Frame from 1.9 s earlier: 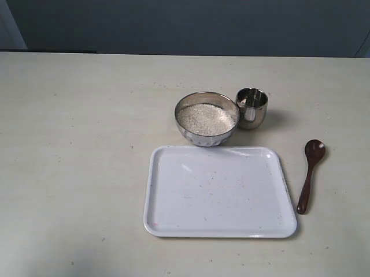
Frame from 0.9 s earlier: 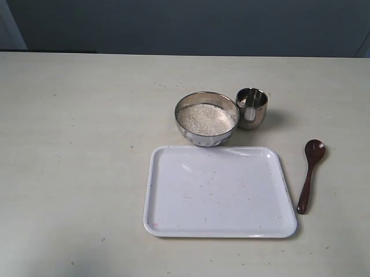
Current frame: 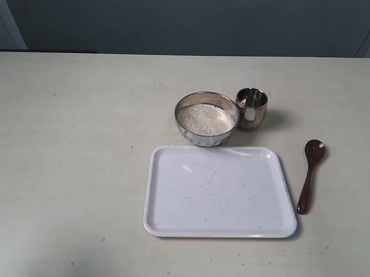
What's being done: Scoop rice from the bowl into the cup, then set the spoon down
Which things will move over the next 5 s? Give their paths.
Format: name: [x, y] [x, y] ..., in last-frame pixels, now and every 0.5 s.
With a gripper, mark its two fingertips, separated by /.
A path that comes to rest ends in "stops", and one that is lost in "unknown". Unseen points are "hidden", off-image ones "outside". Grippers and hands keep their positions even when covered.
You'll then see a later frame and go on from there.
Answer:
robot's right gripper: outside [301, 164]/[325, 170] [292, 174]/[318, 185] [295, 183]/[320, 195] [294, 180]/[319, 192] [294, 182]/[320, 193] [296, 189]/[322, 201] stops

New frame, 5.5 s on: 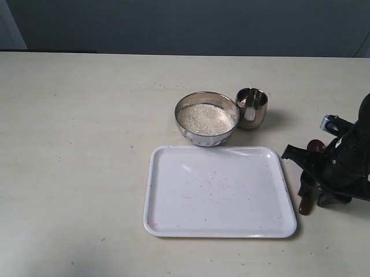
dark red wooden spoon: [312, 176] [318, 178] [324, 139] [312, 92] hidden hidden hidden hidden [235, 118] [232, 121] [229, 126]
robot's right gripper: [299, 193]/[320, 204] [306, 199]/[316, 205] [323, 159]/[335, 160] [337, 115]/[346, 109] [290, 90]/[291, 79] [265, 99]/[264, 89] [264, 114]/[264, 104] [257, 126]/[256, 117] [258, 129]/[257, 119] [252, 137]/[254, 128] [248, 140]/[253, 132]

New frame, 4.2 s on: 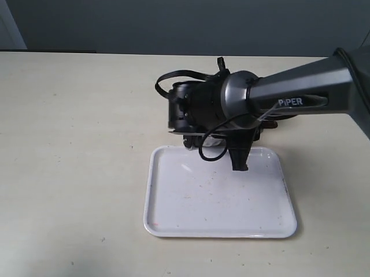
dark red wooden spoon: [235, 118] [231, 123] [228, 128] [220, 131] [220, 119] [220, 115] [225, 112] [238, 108] [252, 110] [263, 108] [272, 107]
robot's right gripper: [258, 132]/[258, 122] [241, 131]/[244, 121] [245, 149]/[251, 141] [234, 153]/[240, 146] [232, 144]/[240, 139] [227, 139]/[235, 136] [225, 139]/[234, 137] [243, 128]/[252, 127] [254, 137]/[264, 135] [269, 131]/[279, 130] [277, 131]/[286, 129]

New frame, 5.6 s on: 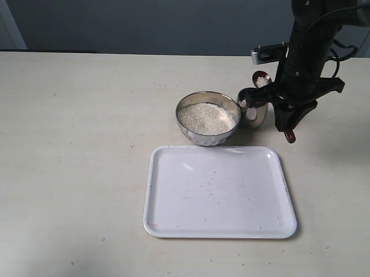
dark red wooden spoon: [275, 106] [271, 114] [274, 114] [276, 114] [276, 111] [277, 108] [279, 105] [285, 106] [284, 105] [287, 104] [287, 111]
robot's right gripper: [279, 130]/[289, 128] [279, 136]/[288, 134] [285, 133]/[294, 129] [289, 133]/[297, 127] [298, 136]/[306, 130] [295, 128]/[302, 121] [300, 121]/[307, 114] [310, 124]/[317, 116] [309, 120]/[316, 112] [316, 119]/[321, 110] [313, 121]/[319, 112]

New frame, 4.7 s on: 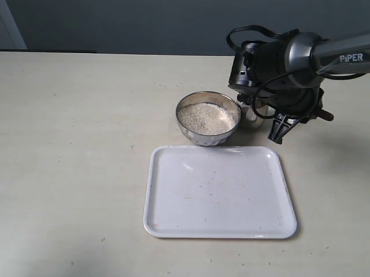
dark red wooden spoon: [289, 104] [286, 115] [282, 117] [286, 106] [291, 88] hidden hidden hidden [253, 148] [198, 69] [204, 181]
robot's right gripper: [314, 117]/[319, 108] [310, 131]/[315, 123] [304, 134]/[311, 126] [310, 119]/[316, 110] [317, 93]/[321, 84] [323, 85]/[326, 74] [315, 81]/[317, 70] [317, 78]/[321, 67] [275, 174]/[282, 165] [203, 105]/[212, 102] [228, 206]/[232, 197]

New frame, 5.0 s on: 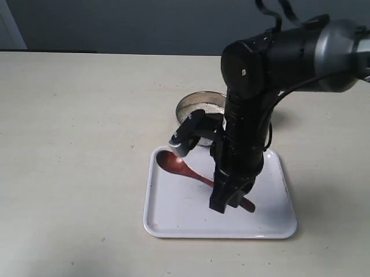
dark red wooden spoon: [204, 181] [219, 197] [220, 202] stops
robot's right gripper: [228, 206]/[232, 197] [248, 222]/[251, 213] [253, 213]/[258, 200] [230, 65]/[230, 65] [321, 76]/[321, 76] [355, 100]/[355, 101] outside outside outside outside outside

